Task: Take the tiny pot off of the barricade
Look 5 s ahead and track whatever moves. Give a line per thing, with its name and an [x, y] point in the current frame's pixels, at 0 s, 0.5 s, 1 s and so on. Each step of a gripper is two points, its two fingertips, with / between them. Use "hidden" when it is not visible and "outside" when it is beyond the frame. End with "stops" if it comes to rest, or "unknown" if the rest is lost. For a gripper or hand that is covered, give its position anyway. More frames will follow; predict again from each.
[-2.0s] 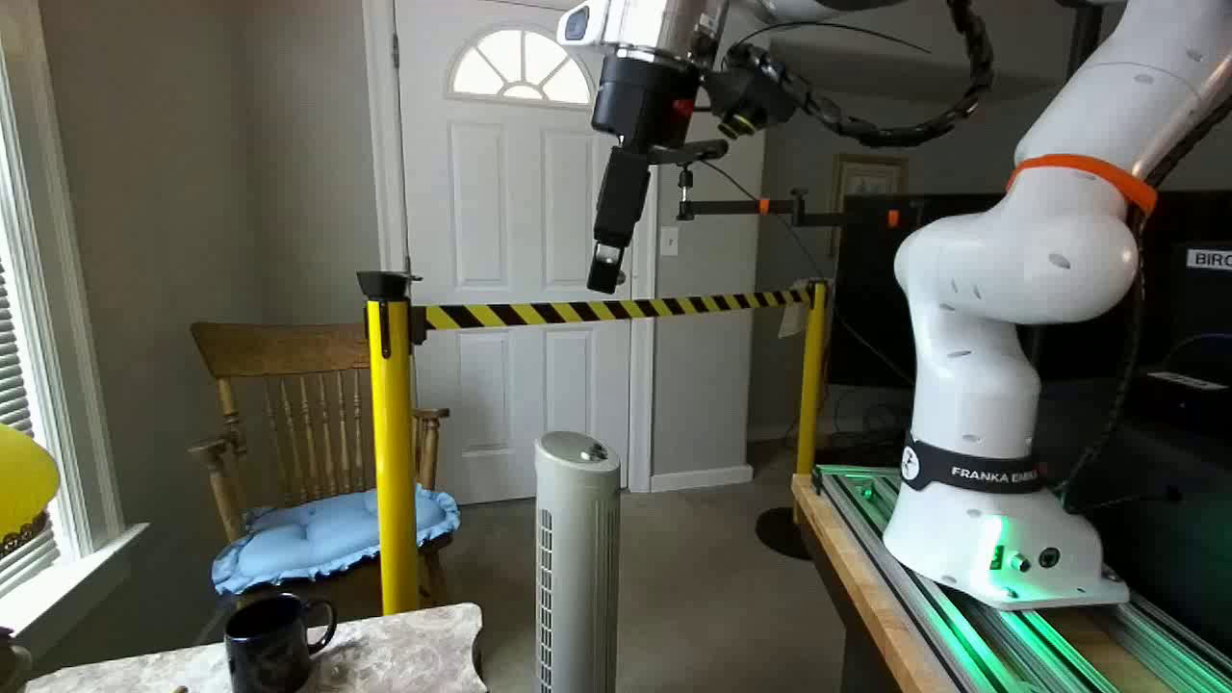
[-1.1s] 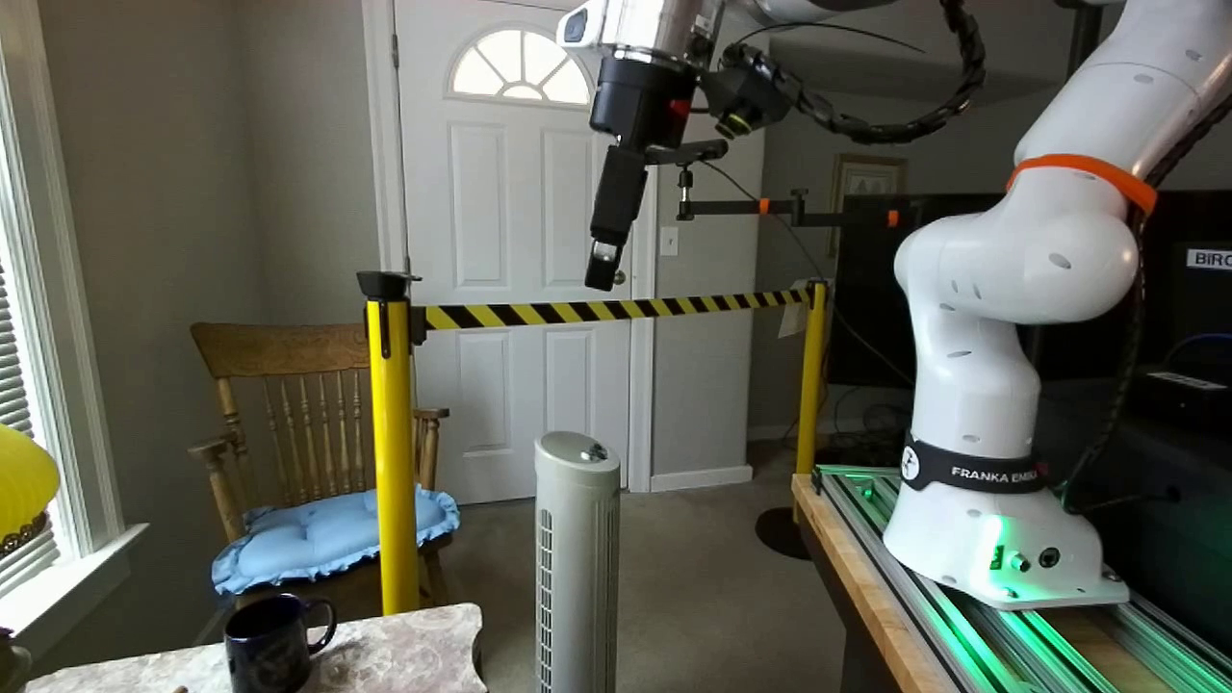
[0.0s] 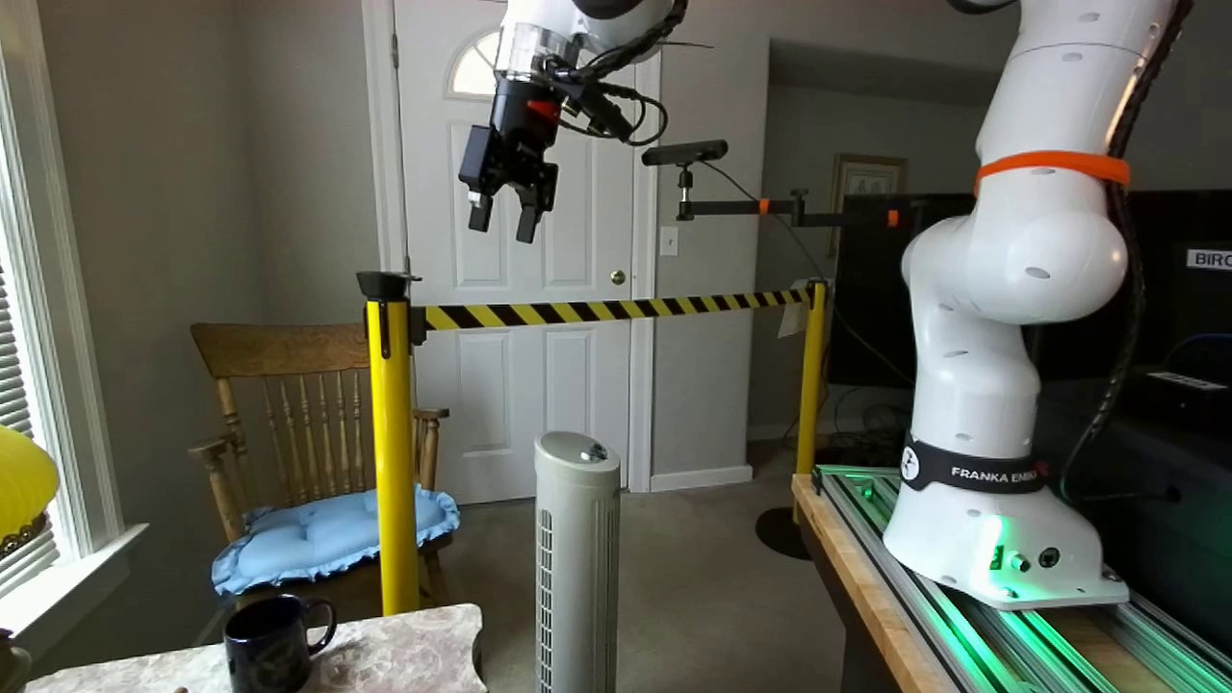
tiny black pot: [385, 285] [385, 285] [385, 285] [385, 285] [385, 285] [385, 285] [385, 285] [385, 285] [358, 279] [324, 273] [291, 266]
gripper: [522, 242]/[481, 233] [515, 254]/[470, 249] [477, 261]/[427, 257] [453, 262]/[403, 262] [441, 264]/[391, 265] [441, 263]/[390, 264] [433, 270]/[383, 271] [425, 277]/[381, 278] [406, 282]/[390, 282] [382, 264]/[370, 264] [331, 268]/[319, 269]

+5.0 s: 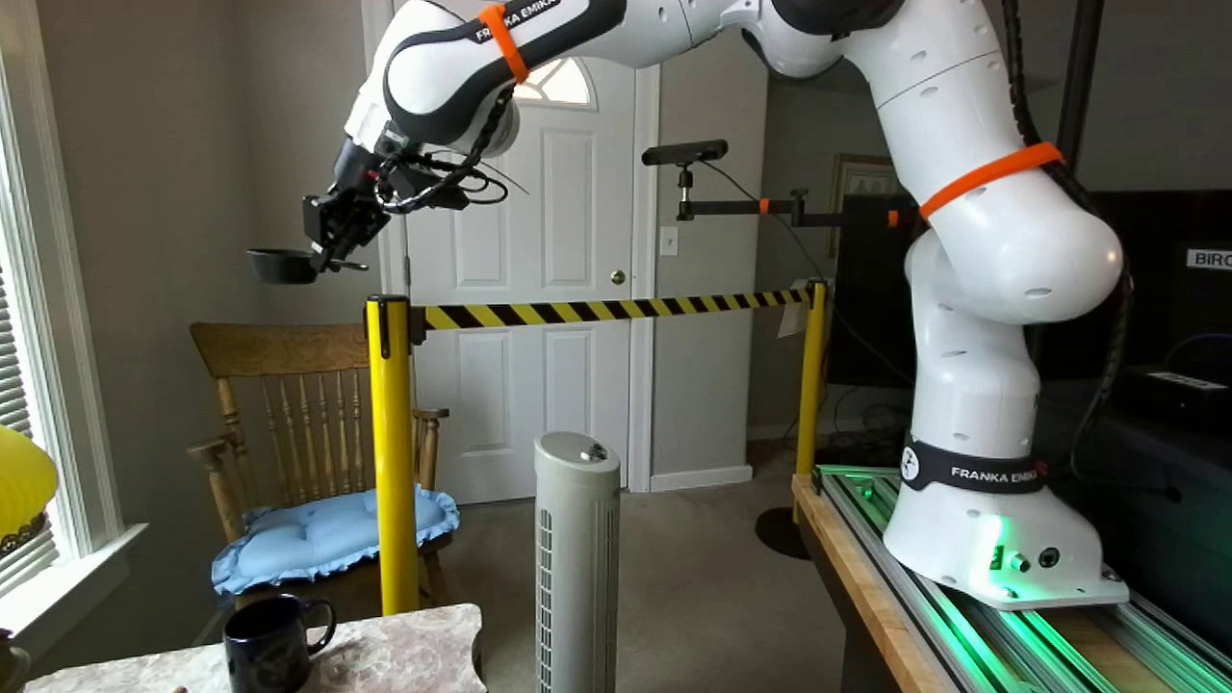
tiny black pot: [291, 266] [305, 356] [325, 441] [327, 456] [302, 475] [299, 516] [300, 560] [293, 567] [284, 573] [274, 589] [266, 599]
gripper: [331, 268]/[319, 269] [351, 350]/[342, 354] [373, 433]/[367, 440] [376, 445]/[370, 452] [354, 462]/[347, 471] [340, 521]/[333, 531] [353, 561]/[345, 571] [348, 560]/[340, 570] [330, 561]/[320, 571] [321, 584]/[311, 595] [319, 592]/[309, 604]

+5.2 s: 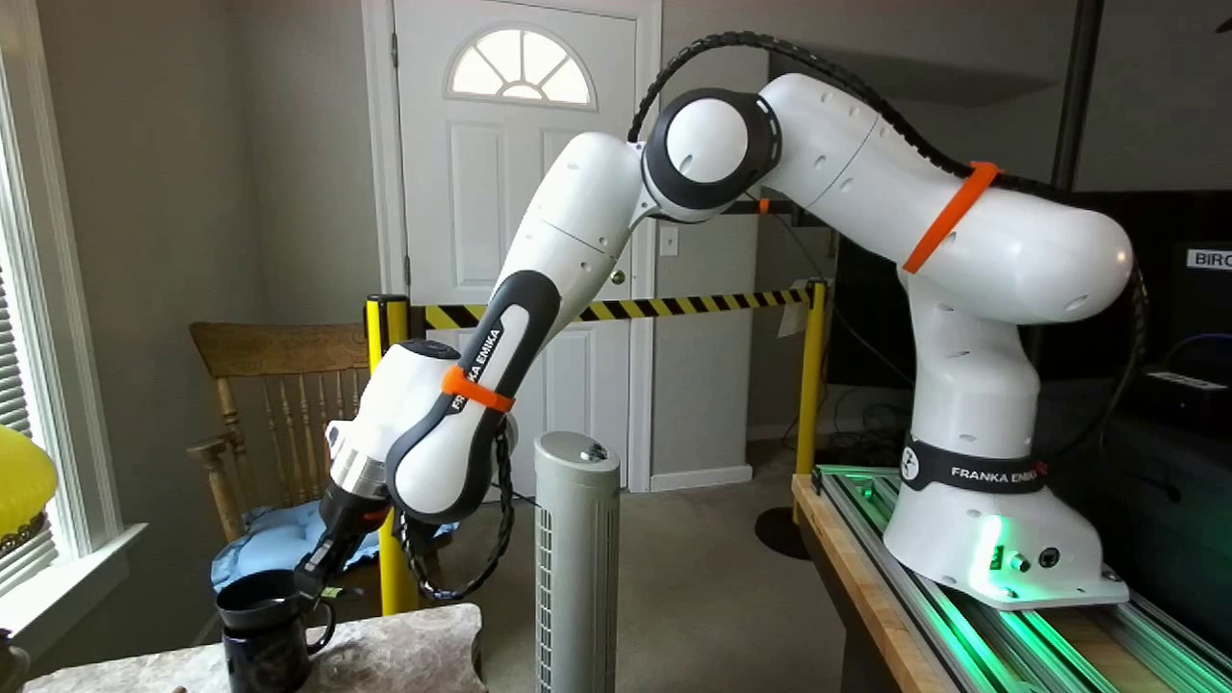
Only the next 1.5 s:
gripper: [317, 594]/[307, 606] [321, 589]/[300, 612] [305, 540]/[260, 583] [341, 498]/[299, 532]

